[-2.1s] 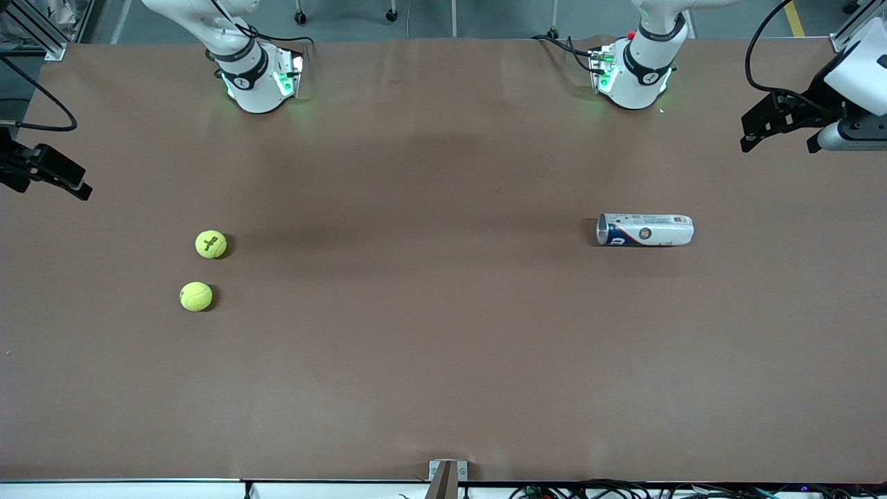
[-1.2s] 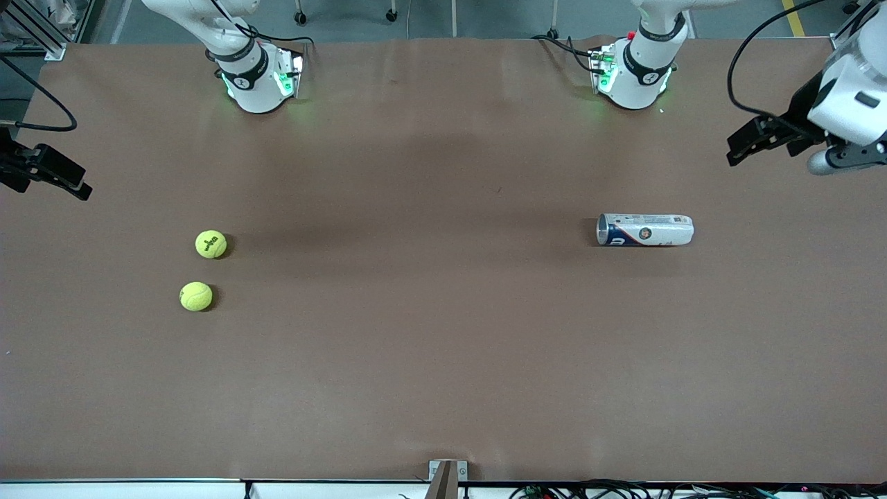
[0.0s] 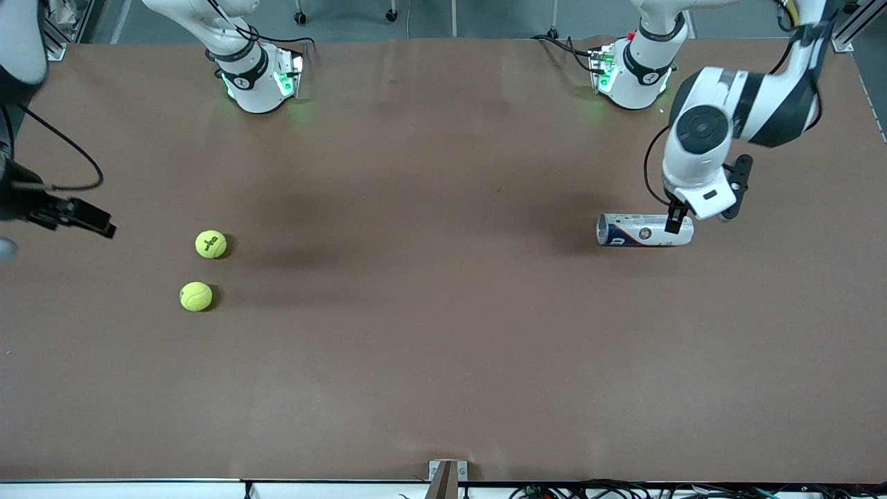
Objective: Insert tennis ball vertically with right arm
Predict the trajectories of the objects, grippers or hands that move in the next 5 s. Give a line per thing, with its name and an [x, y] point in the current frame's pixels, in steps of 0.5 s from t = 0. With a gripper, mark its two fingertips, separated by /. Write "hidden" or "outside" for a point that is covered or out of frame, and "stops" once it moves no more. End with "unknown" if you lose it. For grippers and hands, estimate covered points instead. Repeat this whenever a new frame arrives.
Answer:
white and blue tennis ball can: [644, 230] [644, 230] [644, 230] [644, 230] [643, 237] [633, 248] [579, 250] [505, 252] [451, 247] [424, 243] [417, 247]
yellow tennis ball: [197, 295] [197, 295] [197, 295] [197, 295] [197, 295] [197, 295] [197, 295] [197, 295] [197, 294] [200, 287] [250, 252]
robot's left gripper: [673, 223]/[683, 186] [657, 241]/[659, 206] [647, 243]/[648, 208] [644, 244]/[644, 215] [645, 249]/[644, 222] [637, 263]/[635, 235] [582, 264]/[585, 234] [504, 272]/[511, 243] [452, 268]/[460, 238] [423, 259]/[432, 230] [411, 266]/[418, 237]
robot's right gripper: [59, 224]/[111, 232] [116, 281]/[160, 287] [134, 285]/[176, 291] [145, 291]/[185, 297] [153, 292]/[190, 298] [163, 296]/[199, 303] [171, 294]/[206, 301] [176, 294]/[210, 299] [183, 294]/[207, 298] [184, 286]/[209, 289] [229, 249]/[258, 255]

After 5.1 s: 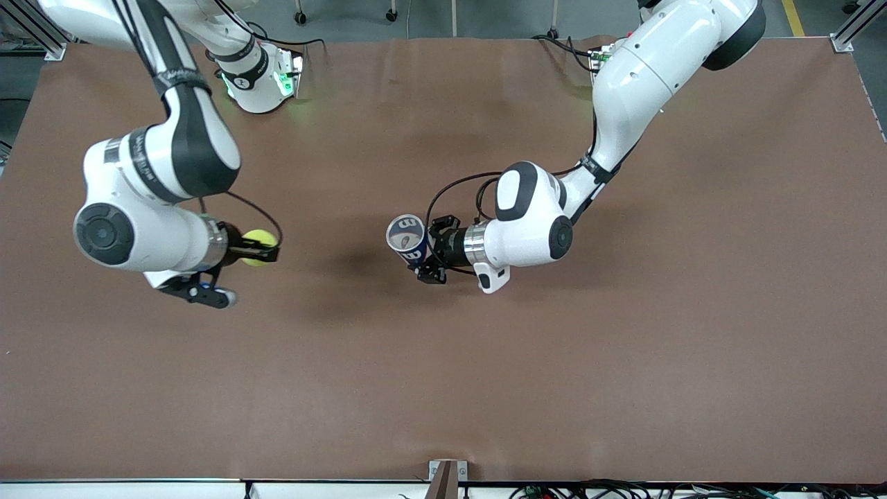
yellow tennis ball: [258, 247] [335, 228] [383, 229] [400, 234] [405, 239] [409, 246] stops
robot's right gripper: [246, 243]/[274, 250] [326, 221]/[353, 234] [379, 223]/[403, 237] [389, 226]/[414, 240] [387, 222]/[421, 242] [364, 227]/[402, 247] [216, 245]/[259, 253] [161, 248]/[198, 250] [182, 243]/[216, 245] [172, 244]/[207, 246] [181, 243]/[216, 245]

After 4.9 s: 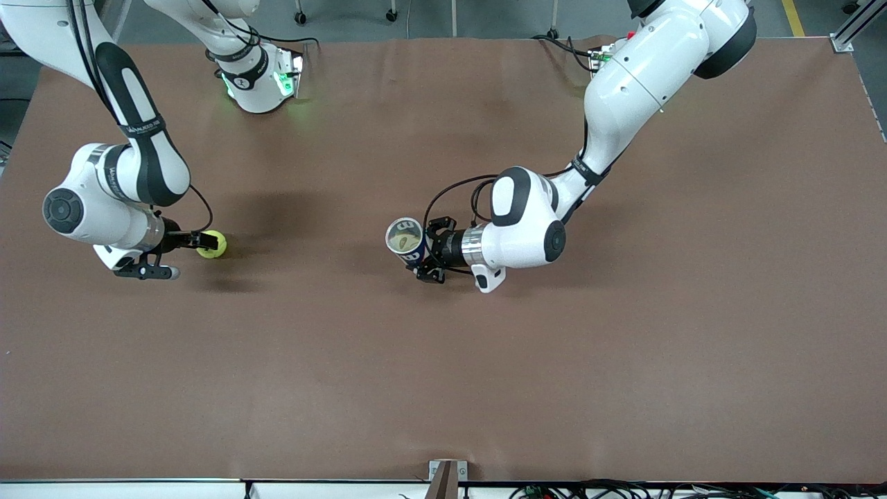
yellow tennis ball with black logo: [211, 244] [211, 244] [211, 244] [211, 244] [247, 233] [284, 221] [321, 210] [372, 229] [388, 227] stops
robot's left gripper: [409, 267]/[415, 239] [409, 267]/[415, 239] [409, 267]/[415, 239] [404, 265]/[409, 236] [404, 269]/[407, 240] [396, 264]/[399, 235] stops
robot's right gripper: [179, 243]/[213, 245] [186, 243]/[219, 244] [192, 244]/[219, 245] [196, 244]/[216, 245] [186, 232]/[207, 233] [196, 215]/[221, 219] [302, 205]/[327, 213] [358, 225]/[381, 235] [374, 220]/[396, 230] stops

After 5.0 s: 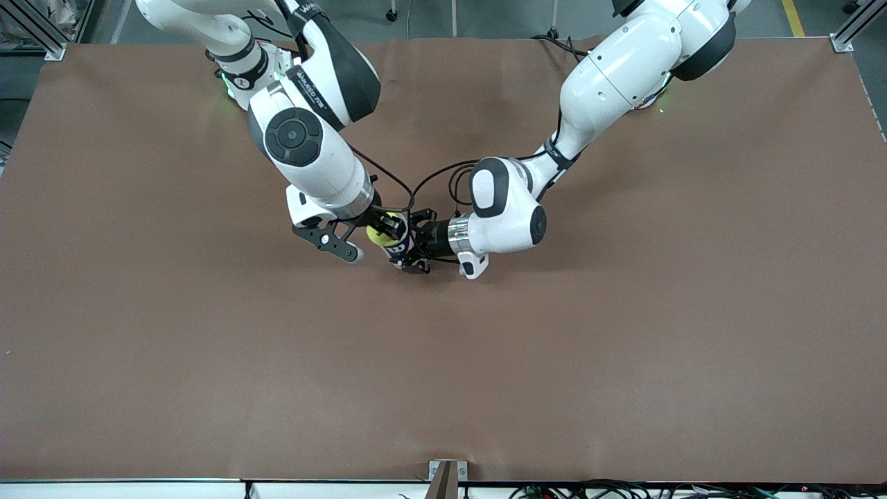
white and blue tennis ball can: [396, 244] [398, 244] [408, 247] stops
yellow tennis ball with black logo: [385, 227] [393, 239] [407, 244] stops
robot's left gripper: [392, 260]/[396, 232] [393, 261]/[396, 233] [404, 266]/[408, 237] [407, 266]/[411, 237] [417, 268]/[423, 233] [422, 272]/[427, 237] [434, 273]/[442, 238] [498, 285]/[516, 256] [564, 298]/[590, 272] [627, 288]/[662, 269] [668, 258]/[714, 247]
robot's right gripper: [368, 222]/[394, 234] [358, 217]/[396, 235] [293, 194]/[336, 211] [177, 177]/[224, 187] [89, 183]/[137, 187] [55, 196]/[109, 201] [15, 203]/[74, 209] [2, 202]/[64, 210] stops

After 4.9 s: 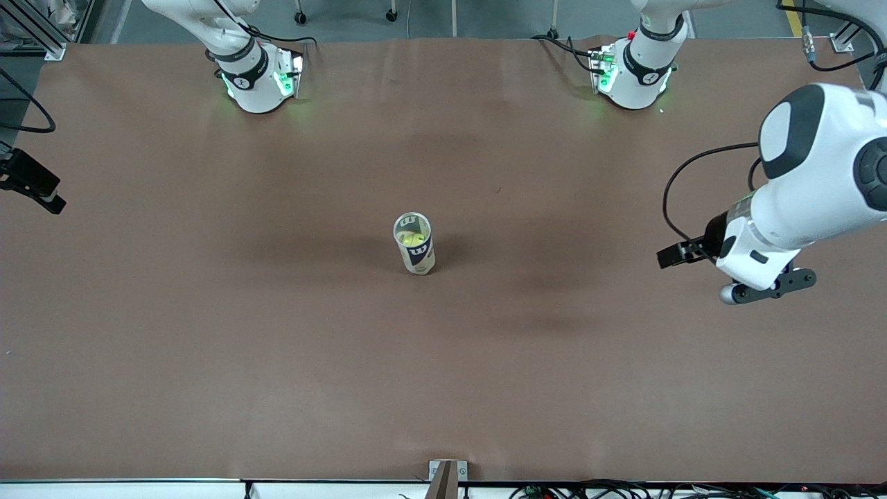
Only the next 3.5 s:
robot's left gripper: [664, 262]/[708, 250] [717, 218]/[771, 219] [739, 184]/[797, 183] [730, 166]/[786, 167] [737, 162]/[793, 161] stops

